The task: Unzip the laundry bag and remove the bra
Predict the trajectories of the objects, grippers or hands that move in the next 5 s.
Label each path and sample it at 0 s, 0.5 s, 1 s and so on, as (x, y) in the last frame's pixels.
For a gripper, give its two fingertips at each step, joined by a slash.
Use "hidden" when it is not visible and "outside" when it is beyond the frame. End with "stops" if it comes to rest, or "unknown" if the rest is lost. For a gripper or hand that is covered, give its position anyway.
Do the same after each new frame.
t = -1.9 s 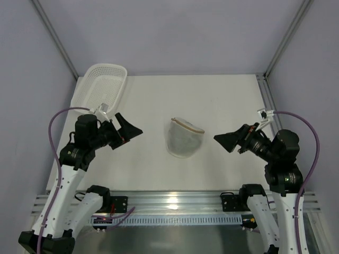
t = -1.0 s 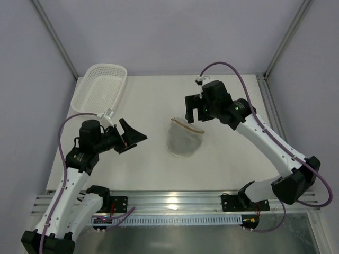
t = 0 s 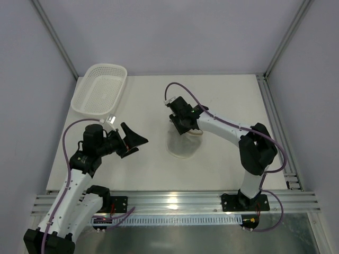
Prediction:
white mesh laundry bag: (184, 139) (184, 149) (183, 159) (183, 161) (181, 158) (177, 156) (168, 152) (156, 148) stops
robot's left gripper: (138, 148)/(147, 140) (140, 147)/(148, 137) (159, 138)/(161, 124) (156, 143)/(161, 127) (161, 152)/(169, 136) (170, 143)/(170, 143) (162, 142)/(163, 142) (150, 141)/(150, 141) (147, 142)/(147, 142) stops
robot's right gripper: (181, 131)/(185, 128) (187, 140)/(188, 139) (189, 148)/(189, 148) (187, 151)/(187, 151) (183, 152)/(184, 151) (181, 154)/(181, 154) (183, 149)/(198, 132) (166, 149)/(182, 142) (155, 162)/(160, 160) (153, 163)/(162, 159) (162, 156)/(162, 156)

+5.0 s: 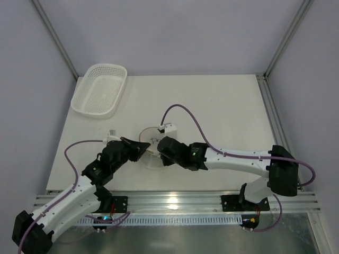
white mesh laundry bag: (156, 148) (165, 151) (181, 144) (188, 144) (185, 143) (184, 144) (185, 141) (187, 138) (188, 136) (184, 138) (180, 141)
robot's left gripper: (149, 144)/(149, 143) (156, 148)/(156, 148) (175, 138)/(177, 138) (168, 137)/(180, 132) (168, 157)/(179, 148) (177, 147)/(177, 147) (177, 148)/(177, 147) (176, 145)/(177, 145) (170, 138)/(182, 135) (160, 147)/(172, 140) (168, 152)/(179, 143)
robot's right gripper: (163, 156)/(163, 156) (188, 155)/(189, 155) (205, 155)/(205, 155) (204, 154)/(205, 154) (180, 161)/(180, 161) (178, 158)/(178, 158) (183, 166)/(184, 166) (203, 157)/(204, 157) (205, 151)/(206, 151) (196, 154)/(196, 154) (180, 157)/(180, 156)

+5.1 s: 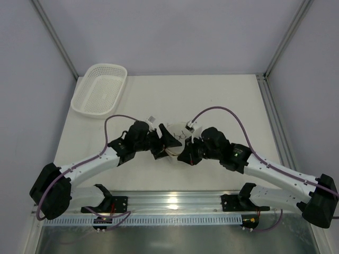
white mesh laundry bag: (179, 142) (178, 145) (180, 145) (187, 140) (194, 134) (186, 141) (185, 142) (188, 141) (190, 140) (192, 139) (185, 147)
robot's left gripper: (172, 153)/(181, 144) (177, 147)/(177, 147) (175, 147)/(175, 147) (184, 138)/(185, 137) (170, 144)/(182, 137) (168, 148)/(179, 139) (181, 152)/(183, 149) (180, 149)/(181, 148) (182, 145)/(183, 144) (179, 130)/(191, 125) (167, 155)/(180, 146)
robot's right gripper: (178, 158)/(179, 158) (181, 161)/(181, 161) (199, 155)/(199, 155) (206, 149)/(206, 149) (207, 150)/(207, 150) (182, 156)/(182, 156) (182, 156)/(182, 156) (190, 159)/(190, 158) (207, 152)/(208, 152) (207, 150)/(207, 150) (183, 155)/(183, 155)

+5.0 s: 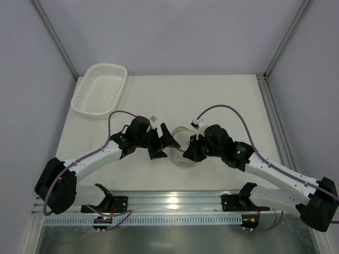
white mesh laundry bag: (185, 147) (183, 149) (184, 146) (185, 145) (188, 148) (188, 149) (189, 149) (190, 149) (190, 150) (192, 151) (189, 154)
black bra: hidden hidden hidden hidden hidden (188, 150) (188, 150) (188, 151) (187, 153) (185, 154) (178, 153)
robot's left gripper: (167, 155)/(179, 146) (175, 147)/(181, 142) (177, 144)/(178, 144) (177, 145)/(177, 144) (165, 148)/(176, 139) (170, 131)/(184, 123) (170, 136)/(184, 133) (172, 146)/(176, 145) (175, 146)/(176, 145) (173, 148)/(173, 148) (167, 144)/(167, 144)
robot's right gripper: (184, 155)/(185, 155) (179, 160)/(179, 160) (188, 160)/(189, 160) (200, 155)/(201, 155) (215, 153)/(215, 153) (199, 155)/(214, 151) (203, 144)/(220, 141) (195, 137)/(208, 134) (191, 139)/(197, 137) (212, 133)/(213, 133) (216, 146)/(223, 149)

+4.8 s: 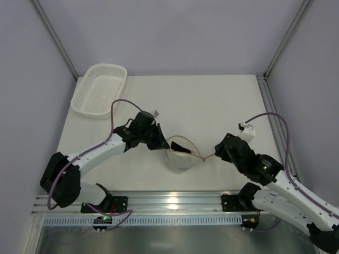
white mesh laundry bag: (190, 153) (188, 155) (188, 157) (183, 164) (178, 168) (184, 169) (186, 173) (178, 177) (171, 178) (168, 177) (169, 175)
black bra: (181, 154) (173, 149) (171, 150) (169, 153) (167, 153) (171, 157) (171, 166) (168, 167) (172, 141) (176, 125) (176, 126)
robot's left gripper: (169, 147)/(169, 147) (162, 140)/(162, 140) (163, 144)/(163, 144) (162, 145)/(162, 145) (160, 145)/(160, 145) (161, 146)/(161, 146) (162, 150)/(162, 150) (164, 149)/(164, 149) (162, 153)/(162, 153) (155, 153)/(166, 147) (157, 142)/(168, 140)
robot's right gripper: (216, 146)/(224, 149) (200, 151)/(207, 153) (178, 151)/(186, 151) (160, 157)/(170, 156) (159, 155)/(163, 155) (172, 151)/(172, 151) (168, 177)/(168, 177) (166, 182)/(166, 181) (168, 131)/(168, 131) (170, 114)/(170, 114) (173, 117)/(173, 117)

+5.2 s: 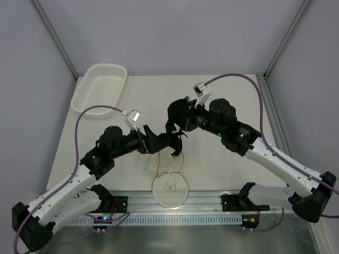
white mesh laundry bag: (169, 175) (169, 175) (169, 175) (169, 175) (169, 175) (169, 175) (169, 175) (169, 175) (169, 175) (164, 177) (184, 157)
black bra: (175, 126) (167, 129) (164, 121) (146, 88) (101, 65) (107, 76) (104, 92) (104, 89) stops
robot's left gripper: (159, 142)/(169, 142) (165, 134)/(172, 137) (165, 129)/(165, 129) (147, 90)/(147, 90) (100, 55)/(100, 55) (104, 68)/(104, 68) (99, 94)/(113, 84) (114, 107)/(129, 97) (122, 122)/(136, 114) (123, 130)/(137, 123) (124, 132)/(137, 126)
robot's right gripper: (172, 118)/(172, 118) (161, 124)/(161, 124) (163, 127)/(168, 125) (183, 146)/(193, 136) (187, 159)/(197, 149) (184, 164)/(194, 155) (183, 161)/(196, 152) (188, 175)/(204, 169) (180, 192)/(192, 187) (181, 190)/(182, 190) (201, 169)/(201, 169)

